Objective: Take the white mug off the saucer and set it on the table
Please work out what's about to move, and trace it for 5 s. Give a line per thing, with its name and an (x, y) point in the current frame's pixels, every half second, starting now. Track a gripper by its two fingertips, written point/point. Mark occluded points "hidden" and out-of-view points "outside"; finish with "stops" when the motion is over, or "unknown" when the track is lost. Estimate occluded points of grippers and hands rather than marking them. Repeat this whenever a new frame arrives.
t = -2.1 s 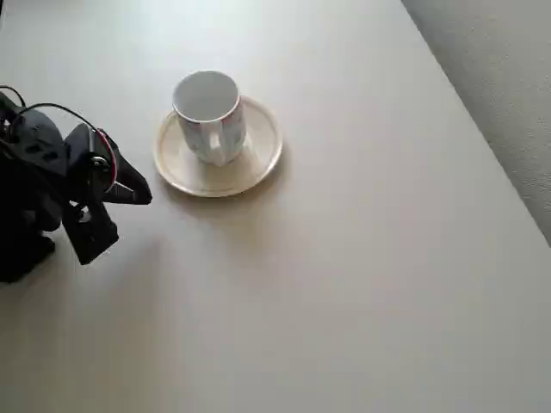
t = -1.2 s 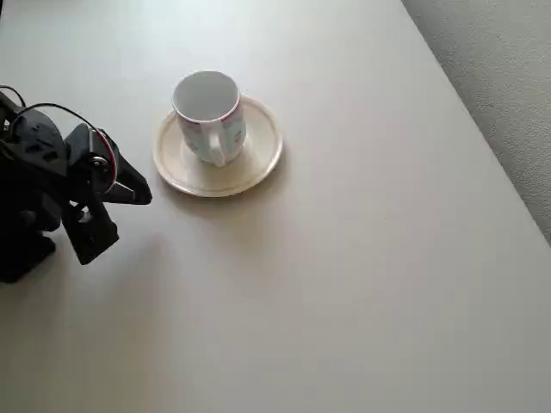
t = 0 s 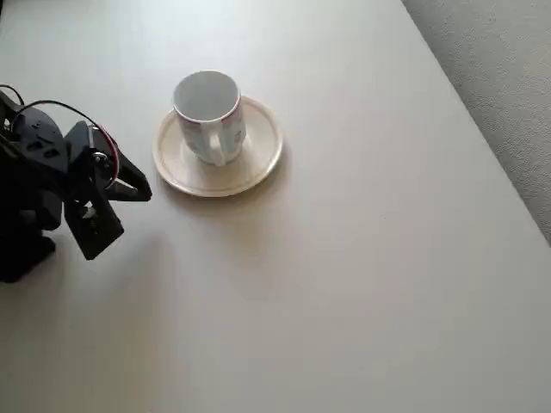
white patterned mug: (210, 118) (210, 118) (210, 118) (210, 118) (209, 120) (208, 121) (216, 152) (225, 184) (230, 211) (227, 232) (238, 229)
black robot gripper: (152, 194)/(148, 200) (167, 168)/(157, 179) (183, 141)/(165, 157) (198, 114)/(174, 135) (198, 120)/(182, 135) (197, 127)/(189, 134) (204, 158)/(196, 166) (210, 189)/(203, 197) (214, 217)/(206, 224) (212, 238)/(204, 245) (228, 205)/(205, 230)

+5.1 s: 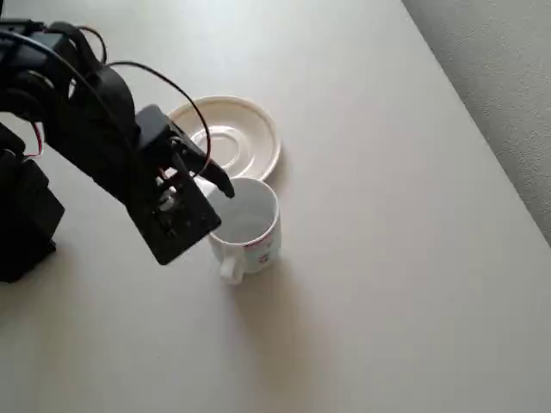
black robot gripper: (232, 196)/(205, 225) (203, 196)/(184, 217) (175, 195)/(163, 209) (146, 194)/(142, 200) stops

